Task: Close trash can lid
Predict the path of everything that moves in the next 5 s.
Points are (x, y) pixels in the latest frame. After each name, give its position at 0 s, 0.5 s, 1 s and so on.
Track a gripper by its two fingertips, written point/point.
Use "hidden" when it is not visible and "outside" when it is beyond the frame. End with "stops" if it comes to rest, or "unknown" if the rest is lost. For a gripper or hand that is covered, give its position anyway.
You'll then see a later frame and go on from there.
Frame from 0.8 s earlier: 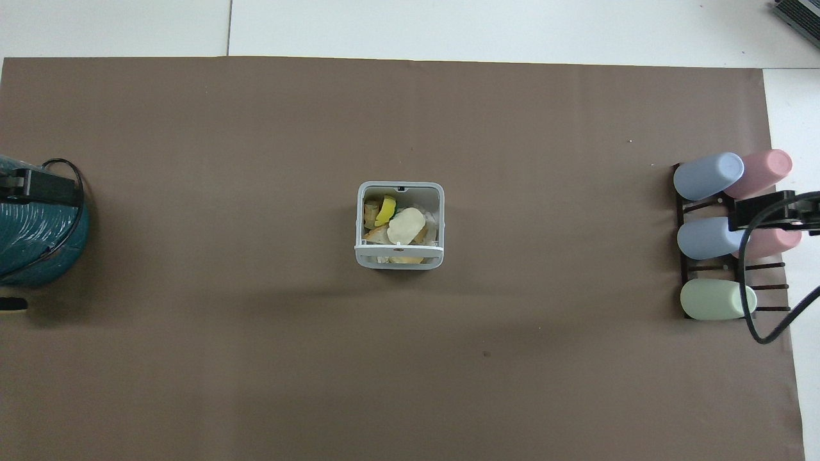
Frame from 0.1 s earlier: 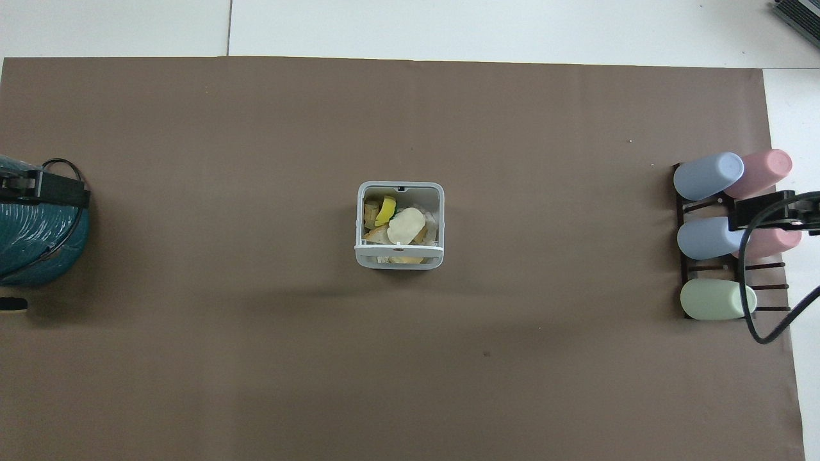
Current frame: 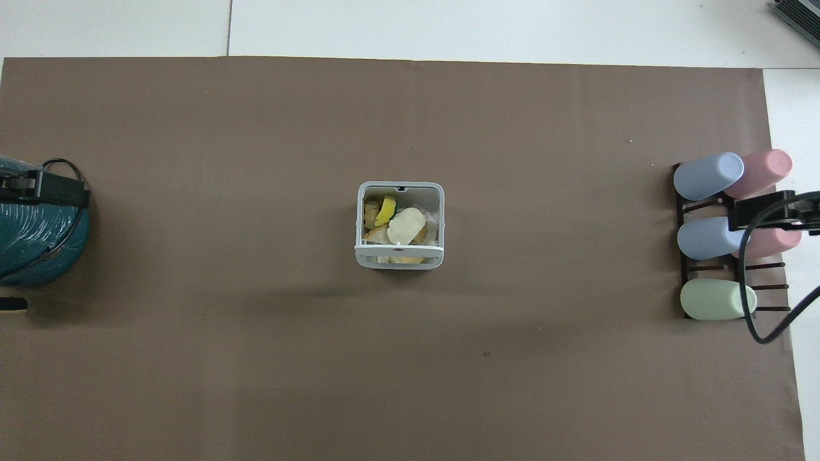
white trash can lid: (400, 254) (400, 254) (400, 254) (400, 254) (400, 254) (400, 251) (400, 241) (400, 224) stops
left gripper: (88, 193)/(87, 204) (119, 197)/(116, 208) (235, 229)/(232, 241) (342, 285)/(337, 298) (396, 295)/(390, 306) (407, 271)/(403, 280) (412, 244)/(409, 253) (421, 221)/(418, 230) (422, 223)/(420, 232) (395, 221)/(392, 232) (315, 195)/(313, 206)

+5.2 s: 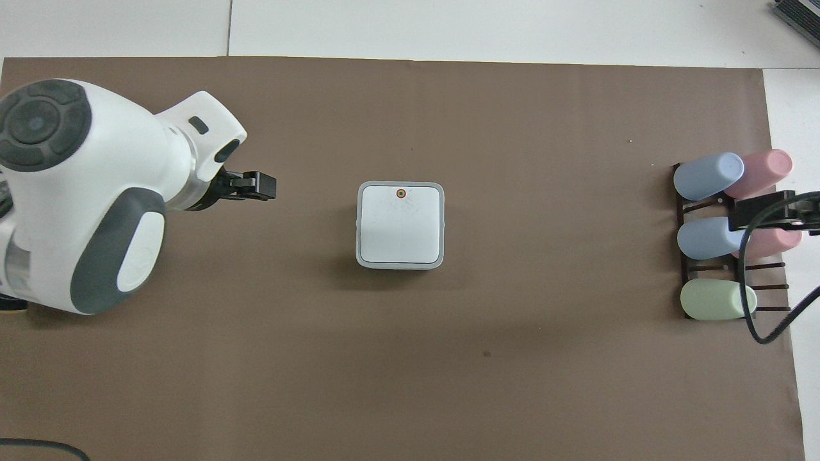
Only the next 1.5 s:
left gripper: (277, 183)/(275, 195) (160, 176)/(160, 190) (77, 181)/(75, 193) (69, 183)/(68, 195)

